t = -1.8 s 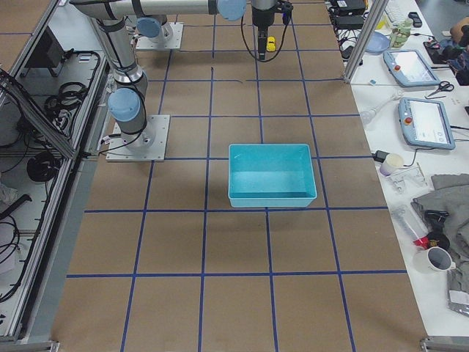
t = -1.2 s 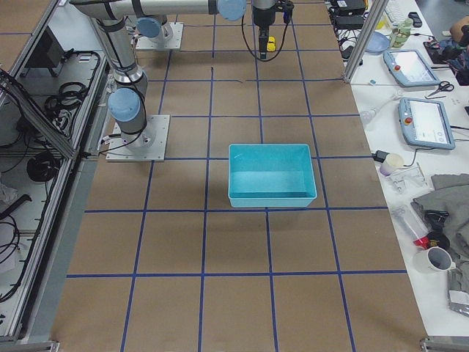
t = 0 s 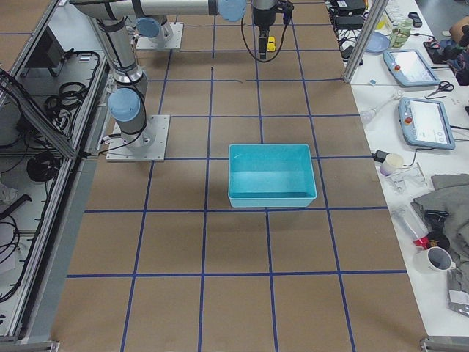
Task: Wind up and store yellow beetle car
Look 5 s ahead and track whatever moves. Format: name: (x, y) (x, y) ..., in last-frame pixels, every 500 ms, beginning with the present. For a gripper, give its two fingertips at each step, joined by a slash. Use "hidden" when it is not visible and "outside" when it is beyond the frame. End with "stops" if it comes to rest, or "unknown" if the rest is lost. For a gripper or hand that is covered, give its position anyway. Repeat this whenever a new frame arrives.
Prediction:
robot's left gripper: outside outside outside outside outside outside outside outside/(253, 2) (271, 12)/(261, 19) (279, 26)/(264, 28) (280, 36)/(265, 36)

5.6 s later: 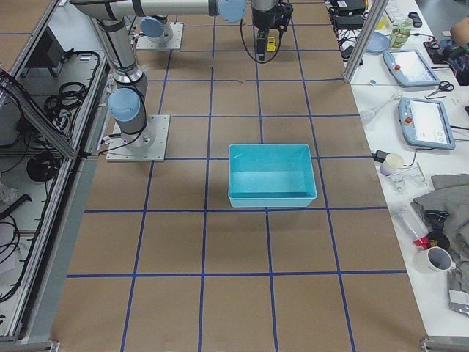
robot's left gripper: (280, 40)/(265, 40) (279, 42)/(265, 43) (278, 44)/(265, 44) (278, 44)/(265, 44) (277, 44)/(265, 45) (274, 45)/(267, 45) (275, 42)/(268, 42) (274, 37)/(267, 37) (272, 34)/(265, 34) (271, 30)/(265, 30) (273, 28)/(263, 28)

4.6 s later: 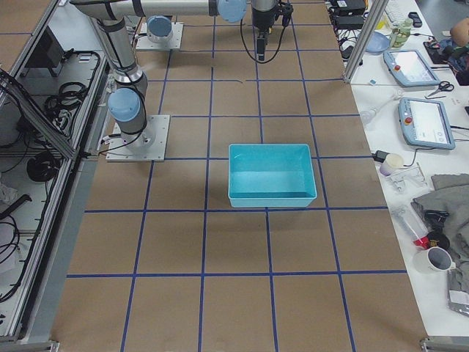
yellow beetle toy car: hidden hidden hidden (280, 124) (284, 141) stops
robot's left gripper: (271, 30)/(264, 30) (274, 28)/(262, 28) (275, 26)/(263, 26) (275, 25)/(263, 26) (274, 20)/(261, 21) (271, 12)/(258, 15) (264, 3)/(253, 7) outside/(250, 1) outside stops
robot's right gripper: (265, 46)/(262, 60) (265, 47)/(262, 61) (265, 47)/(262, 61) (265, 47)/(262, 61) (265, 47)/(262, 61) (266, 47)/(263, 61) (268, 47)/(265, 60) (269, 48)/(266, 61) (268, 49)/(266, 62) (263, 55)/(269, 68) (259, 78)/(276, 89)

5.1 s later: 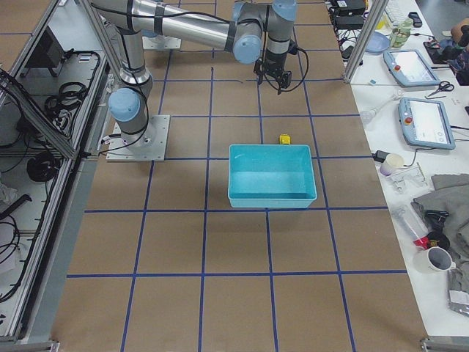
yellow beetle toy car: (285, 144) (285, 144) (285, 144) (285, 144) (285, 144) (287, 136) (288, 129) (283, 134) (274, 162) (271, 168) (268, 172)
robot's right gripper: (261, 86)/(279, 95) (269, 111)/(290, 115) (278, 129)/(297, 129) (278, 139)/(296, 138) (278, 141)/(293, 140) (282, 138)/(291, 137) (284, 120)/(292, 120) (279, 129)/(289, 129) (269, 156)/(278, 156) (263, 169)/(272, 168) (261, 170)/(272, 169)

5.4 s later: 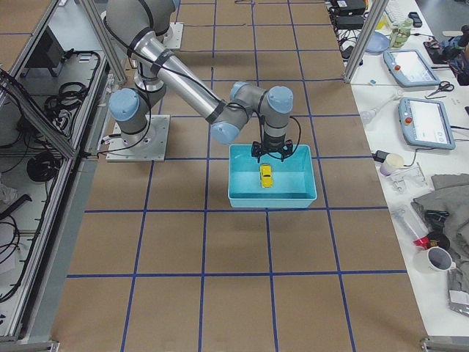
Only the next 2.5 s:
robot's right gripper: (259, 162)/(280, 161) (254, 133)/(278, 136) (253, 91)/(273, 101) (255, 54)/(269, 66) (259, 42)/(265, 56) (257, 39)/(258, 52)

